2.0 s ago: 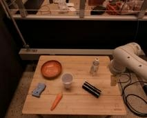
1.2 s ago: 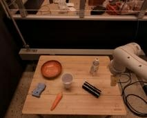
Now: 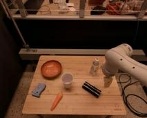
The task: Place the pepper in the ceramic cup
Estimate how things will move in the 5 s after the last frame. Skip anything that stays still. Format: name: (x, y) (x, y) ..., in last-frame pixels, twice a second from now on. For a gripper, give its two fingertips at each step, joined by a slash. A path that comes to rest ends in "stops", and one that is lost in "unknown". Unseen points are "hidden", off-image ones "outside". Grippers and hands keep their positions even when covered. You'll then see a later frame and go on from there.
robot's right gripper: (107, 87)/(102, 70) (104, 88)/(98, 71) (98, 89)/(91, 72) (92, 91)/(85, 74) (88, 92)/(79, 75) (84, 93)/(75, 77) (80, 94)/(70, 78) (76, 94)/(65, 79) (73, 94)/(62, 81) (71, 95)/(59, 82) (69, 97)/(57, 85)

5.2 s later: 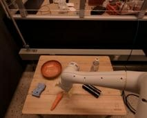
orange carrot-shaped pepper: (57, 101) (57, 101) (57, 101) (58, 103) (58, 103) (57, 99) (58, 93) (58, 89) (59, 86) (60, 85) (61, 85)
robot's right gripper: (69, 97)/(57, 86) (69, 100)/(56, 90) (68, 102)/(56, 92) (64, 101)/(59, 97) (62, 99)/(61, 98) (62, 94)/(61, 94) (64, 89)/(63, 88) (64, 84)/(63, 84) (65, 82)/(64, 81) (66, 81)/(65, 81) (68, 81)/(67, 80)

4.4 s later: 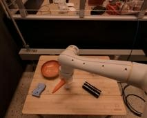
orange carrot-shaped pepper: (59, 85) (61, 85) (62, 85) (64, 84) (65, 84) (66, 82) (67, 81) (68, 80) (67, 80) (67, 80) (66, 80)
robot's right gripper: (65, 82)/(64, 81) (67, 81)/(66, 80) (68, 81)/(68, 80) (70, 81)/(69, 80) (71, 81)/(70, 80) (72, 79)/(71, 79) (74, 79)/(73, 78) (75, 77)/(74, 76) (74, 77)/(73, 76) (73, 78)/(73, 77) (73, 78)/(72, 77)

